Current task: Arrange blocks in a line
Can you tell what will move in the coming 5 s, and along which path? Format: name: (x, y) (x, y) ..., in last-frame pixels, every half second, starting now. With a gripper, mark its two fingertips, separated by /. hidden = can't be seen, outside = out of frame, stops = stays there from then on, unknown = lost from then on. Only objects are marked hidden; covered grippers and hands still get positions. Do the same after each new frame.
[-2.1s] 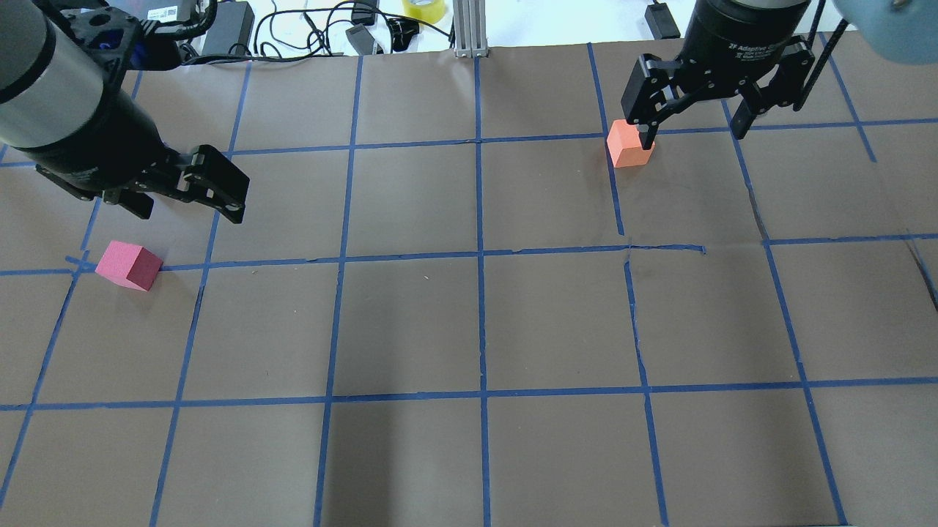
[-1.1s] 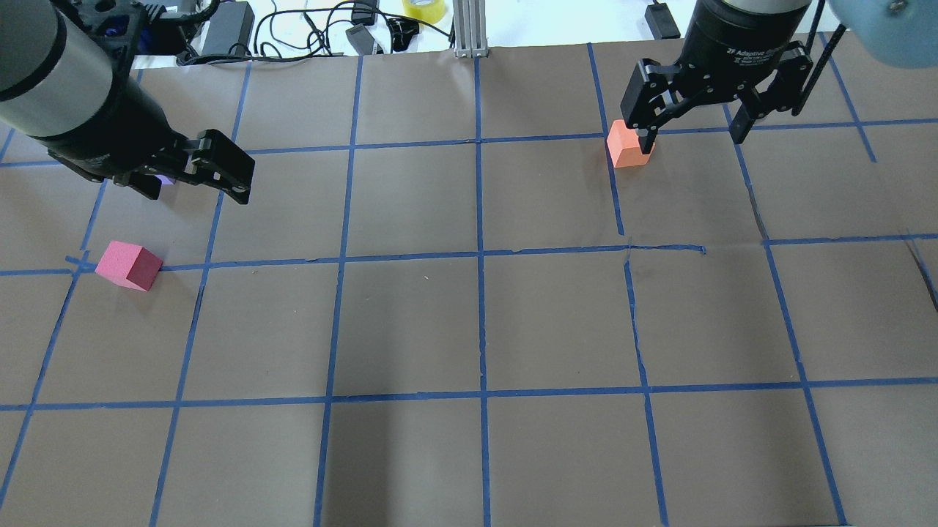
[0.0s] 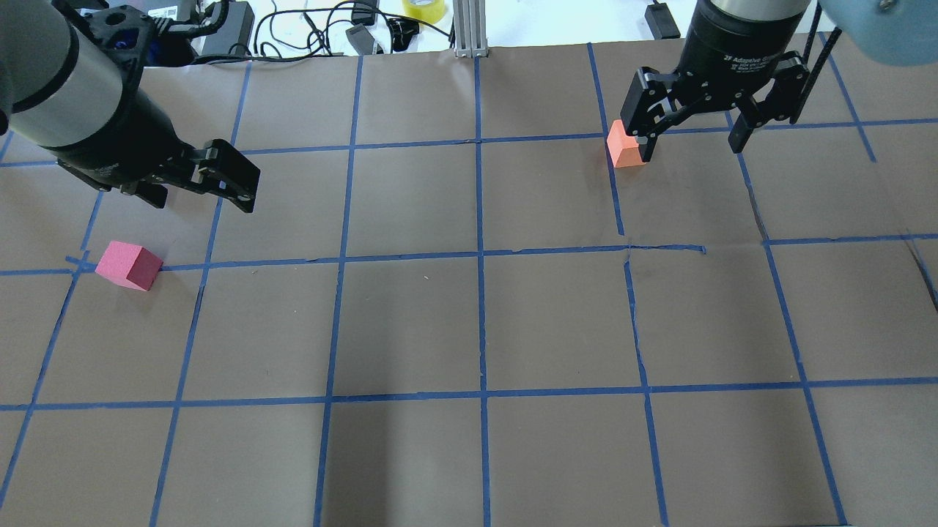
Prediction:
orange block: (630, 142) (630, 142) (630, 142) (630, 142) (630, 142) (630, 142) (630, 140) (618, 126) (544, 120) (482, 134) (459, 149)
robot's right gripper: (648, 154)/(730, 147) (638, 127)/(712, 121) (631, 105)/(693, 97) (634, 117)/(687, 110) (620, 132)/(668, 126) (611, 136)/(658, 131) (613, 138)/(651, 133) (606, 118)/(634, 115) (527, 108)/(556, 107) (463, 125)/(491, 125) (444, 140)/(472, 141)

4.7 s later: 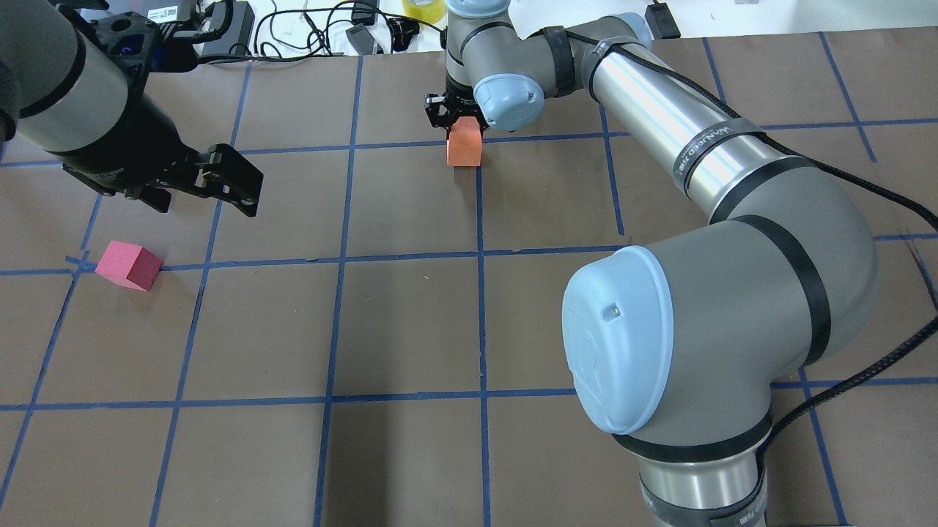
orange block: (463, 142) (457, 153) (453, 160) (453, 160) (453, 160) (453, 160) (453, 160) (453, 160) (454, 158) stops
robot's left gripper: (174, 205)/(254, 207) (174, 205)/(254, 208) (175, 206)/(254, 210) (186, 220)/(263, 223) (251, 179)/(320, 178) (370, 174)/(427, 170) (420, 177)/(472, 174) (431, 182)/(479, 178) (437, 179)/(481, 176) (447, 163)/(478, 160) (438, 160)/(484, 157)
robot's right gripper: (453, 132)/(481, 133) (443, 145)/(470, 145) (429, 147)/(473, 150) (450, 99)/(504, 107) (563, 61)/(624, 63) (640, 113)/(711, 106) (656, 130)/(729, 121) (659, 134)/(735, 125) (660, 144)/(737, 135) stops

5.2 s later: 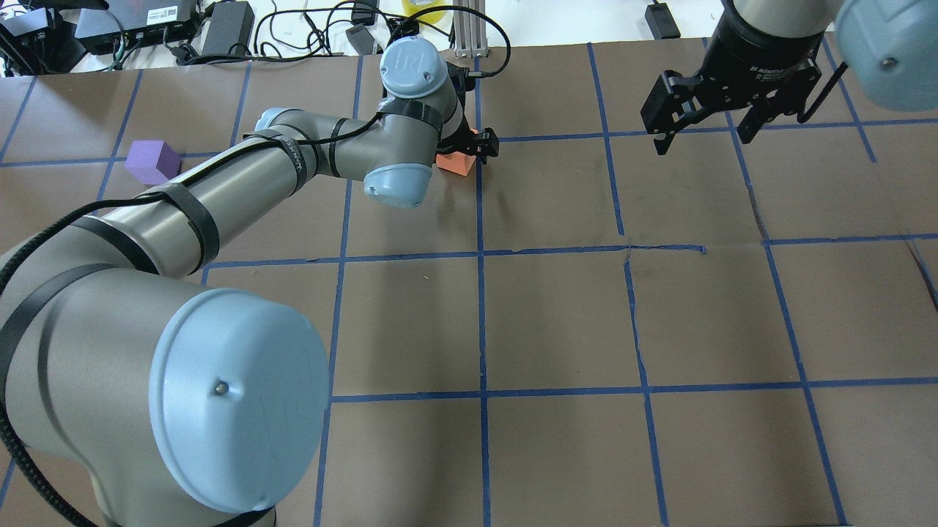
orange block: (457, 152) (456, 153) (455, 154) (456, 154) (457, 155) (456, 155) (389, 153) (276, 143) (182, 168) (109, 189) (125, 194)
robot's left gripper: (436, 155)/(482, 156) (435, 149)/(481, 154) (426, 144)/(471, 149) (435, 138)/(479, 143) (440, 144)/(483, 148) (441, 148)/(469, 151) (376, 145)/(402, 147) (251, 137)/(278, 135) (137, 168)/(161, 168) (91, 183)/(114, 184) (111, 190)/(132, 191)

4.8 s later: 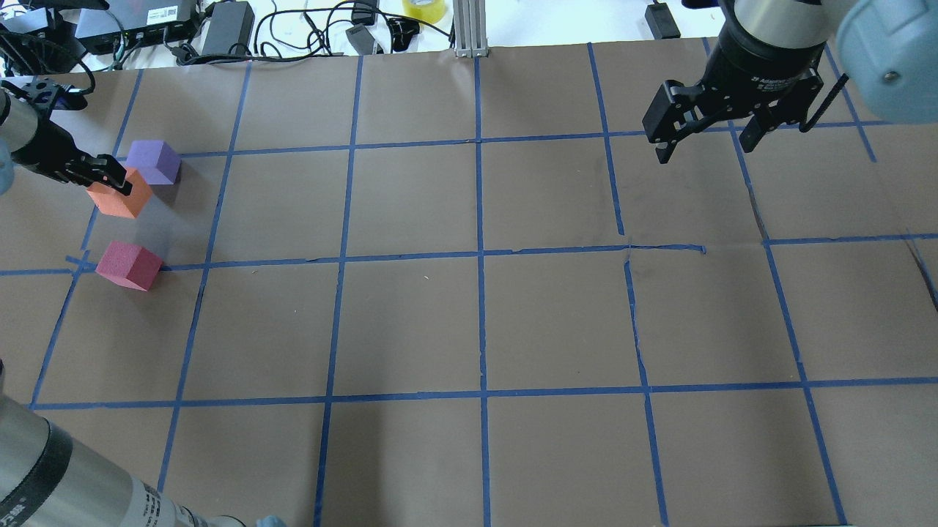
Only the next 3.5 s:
orange block: (120, 192) (133, 197) (136, 200) stops
robot's left gripper: (104, 187)/(126, 188) (119, 192)/(140, 192) (124, 197)/(144, 195) (109, 193)/(147, 190) (85, 178)/(134, 174) (94, 150)/(158, 147) (177, 151)/(254, 152) (180, 151)/(261, 152)

